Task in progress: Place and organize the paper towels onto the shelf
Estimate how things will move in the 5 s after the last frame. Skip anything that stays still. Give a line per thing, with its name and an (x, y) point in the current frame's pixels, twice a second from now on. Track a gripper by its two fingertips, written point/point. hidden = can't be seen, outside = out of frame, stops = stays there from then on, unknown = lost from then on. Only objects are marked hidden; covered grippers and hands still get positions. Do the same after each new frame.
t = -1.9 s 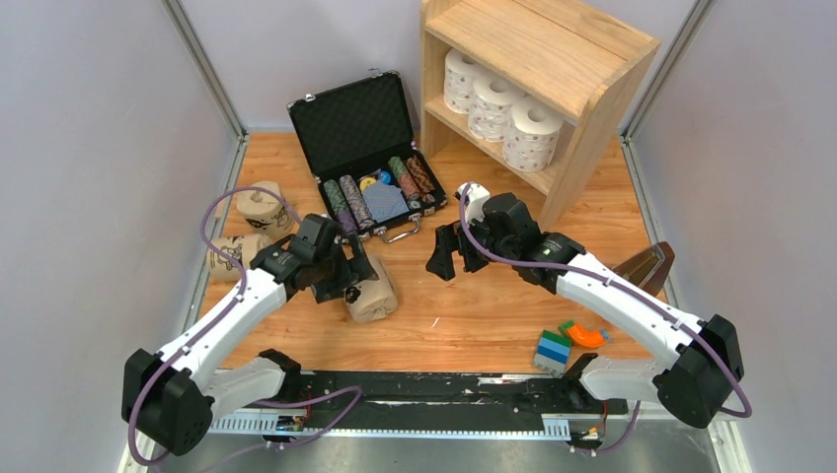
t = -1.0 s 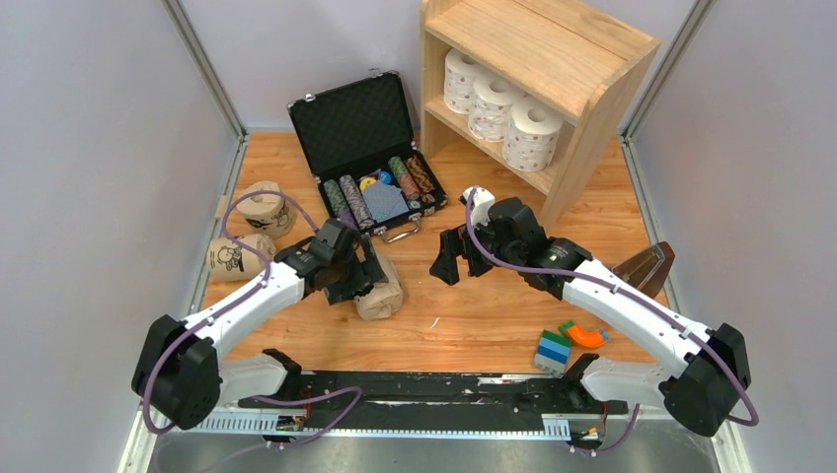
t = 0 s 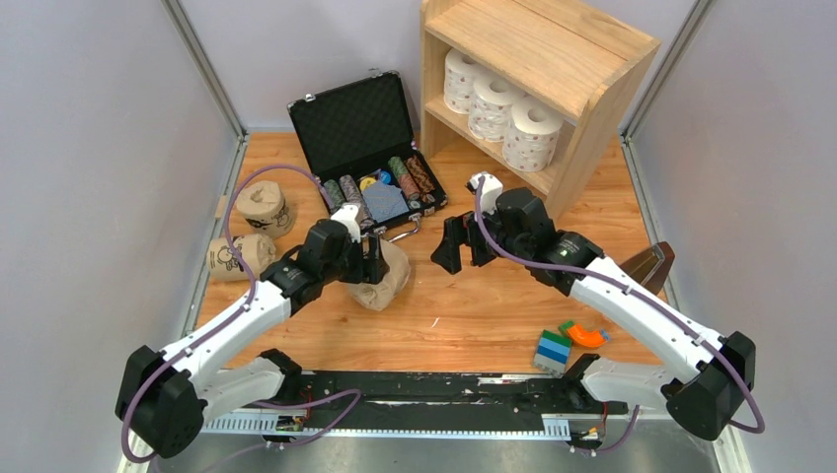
brown wrapped paper roll with label: (379, 276) (383, 284) (374, 285) (377, 286) (375, 287) (378, 289) (390, 288) (396, 280) (396, 284) (396, 295) (396, 297)
robot's left gripper: (359, 264)/(388, 268) (366, 276)/(390, 281) (338, 277)/(372, 270) (336, 277)/(374, 276) (357, 270)/(391, 276) (362, 275)/(395, 279) (376, 274)/(400, 280) (380, 263)/(400, 273) (379, 273)/(398, 284) (373, 279)/(401, 292) (359, 286)/(391, 286)
robot's right gripper: (432, 258)/(463, 243) (428, 257)/(459, 246) (413, 265)/(443, 256) (418, 272)/(446, 263) (435, 277)/(464, 269) (435, 276)/(465, 268) (434, 269)/(463, 261) (429, 253)/(459, 248) (416, 253)/(443, 256) (411, 264)/(436, 266) (408, 260)/(429, 264)

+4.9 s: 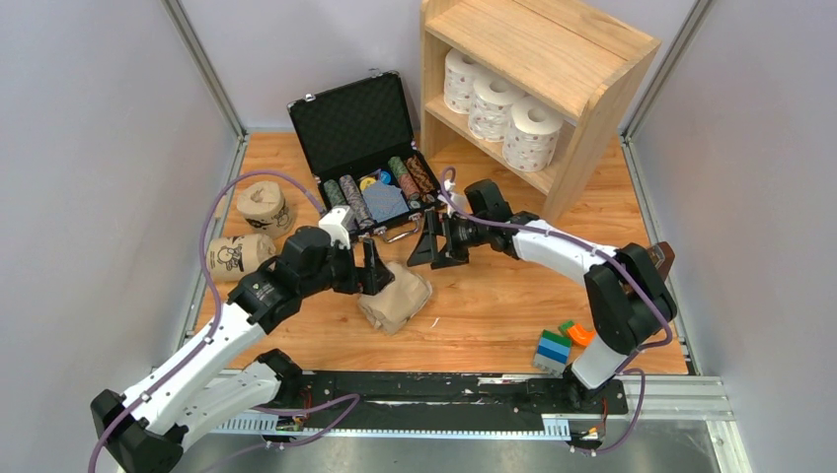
brown wrapped paper roll with label: (396, 297) (396, 297) (396, 297) (394, 298) (392, 295) (390, 295) (388, 295) (387, 295) (385, 295) (403, 260) (447, 268)
robot's left gripper: (361, 272)/(393, 276) (360, 305)/(392, 300) (367, 314)/(398, 308) (371, 316)/(402, 310) (370, 317)/(401, 312) (368, 315)/(399, 312) (367, 316)/(398, 314) (366, 316)/(397, 314) (361, 315)/(393, 315) (365, 257)/(398, 261) (328, 256)/(365, 255)
robot's right gripper: (409, 263)/(430, 265) (404, 264)/(422, 270) (401, 275)/(414, 281) (400, 276)/(408, 280) (395, 273)/(400, 275) (391, 274)/(398, 275) (387, 274)/(394, 275) (384, 272)/(392, 273) (389, 275)/(391, 275) (416, 247)/(419, 246) (430, 258)/(432, 257)

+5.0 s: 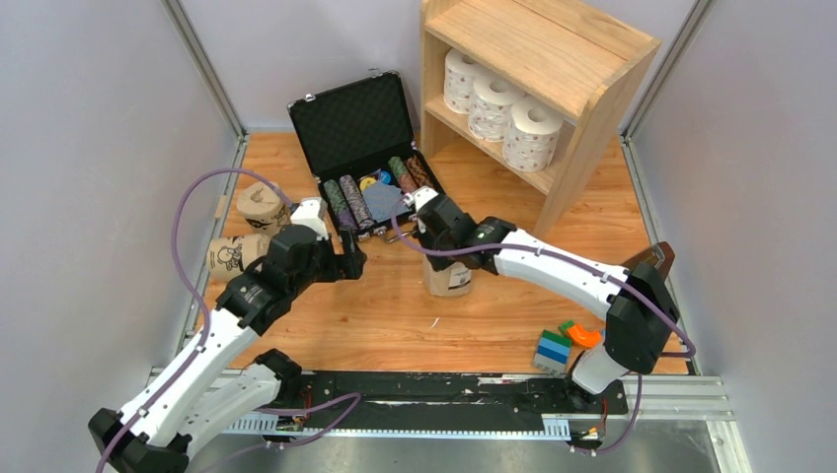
brown wrapped paper roll with label: (447, 268) (447, 274) (447, 274) (448, 275) (449, 277) (449, 277) (449, 277) (448, 277) (447, 277) (445, 270) (442, 166)
robot's left gripper: (327, 256)/(364, 255) (272, 247)/(315, 244) (267, 241)/(311, 240) (275, 240)/(318, 242) stops
robot's right gripper: (430, 258)/(431, 257) (404, 295)/(423, 275) (425, 273)/(460, 247) (416, 288)/(446, 262) (421, 298)/(449, 274) (412, 280)/(443, 254) (417, 275)/(445, 247) (420, 292)/(445, 264) (423, 289)/(441, 270) (428, 276)/(435, 269) (436, 166)/(446, 159)

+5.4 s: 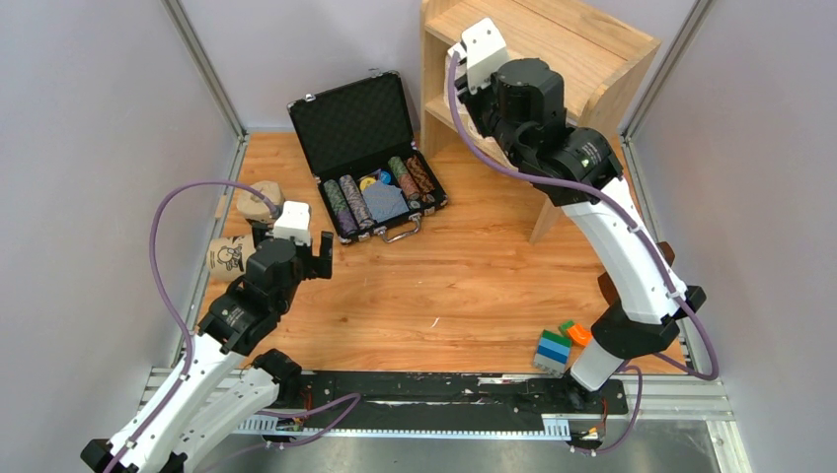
brown wrapped paper roll with label: hidden hidden (568, 43) (563, 40) (553, 38) (553, 36) (550, 33) (524, 19) (508, 13) (501, 10) (500, 10)
robot's right gripper: (479, 96)/(491, 89) (521, 61)/(534, 55) (539, 50)/(561, 42) (545, 26)/(583, 12) (528, 11)/outside (558, 27)/(620, 22) (549, 34)/(600, 34) (514, 24)/(552, 23) (493, 8)/(529, 4) (497, 31)/(538, 28) (543, 61)/(591, 55)

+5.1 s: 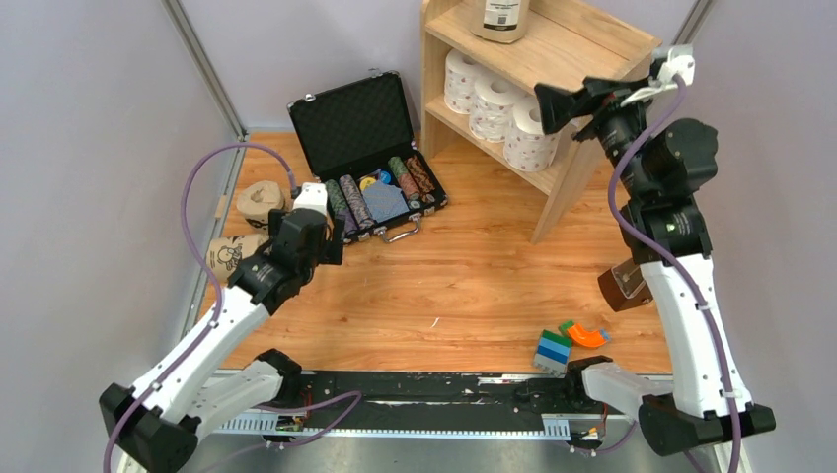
brown wrapped paper roll with cartoon: (264, 209) (264, 209) (267, 209) (272, 207) (298, 203) (344, 206) (380, 204) (393, 189) (401, 183) (403, 177) (408, 184)
robot's left gripper: (289, 237)/(330, 240) (238, 227)/(276, 214) (233, 220)/(259, 202) (250, 212)/(257, 207) (262, 189)/(270, 185) (326, 203)/(333, 200) (362, 204)/(365, 200) (378, 194)/(379, 188) (391, 191)/(391, 185) (393, 185)/(393, 179) (403, 191)/(402, 185)
robot's right gripper: (537, 83)/(583, 77) (494, 189)/(523, 188) (481, 201)/(513, 192) (480, 201)/(513, 192) (474, 207)/(507, 197) (457, 218)/(484, 209) (444, 208)/(461, 201) (435, 202)/(446, 196) (423, 196)/(431, 190) (421, 188)/(432, 181) (423, 185)/(438, 176)

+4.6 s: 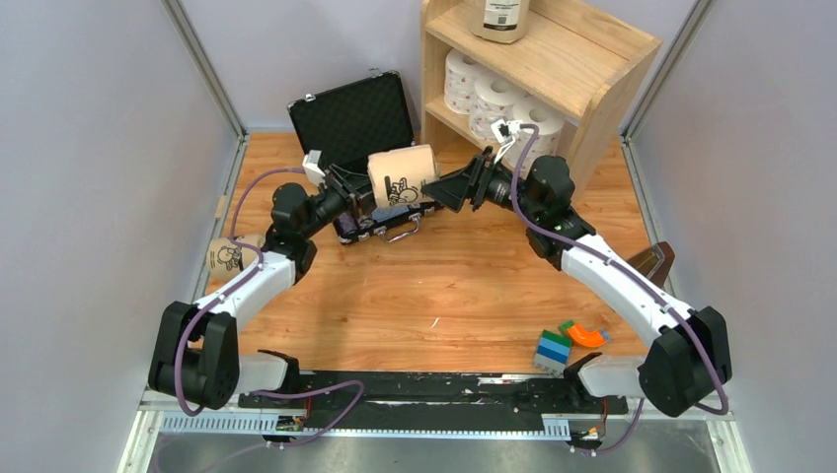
brown wrapped paper roll with cartoon: (403, 176) (409, 185) (413, 188) (442, 157) (487, 107) (532, 57) (583, 34) (567, 38) (549, 43) stops
robot's left gripper: (394, 185)/(393, 179) (403, 192)/(402, 186) (405, 193)/(404, 187) (404, 201)/(402, 189) (368, 210)/(384, 199) (310, 221)/(344, 219) (292, 232)/(330, 233) stops
robot's right gripper: (421, 188)/(433, 180) (423, 185)/(438, 176) (423, 194)/(429, 188) (429, 188)/(434, 183) (472, 139)/(482, 133) (521, 72)/(537, 67) (544, 46)/(560, 39) (535, 47)/(559, 36) (540, 22)/(571, 9) (517, 17)/outside (560, 16)/outside

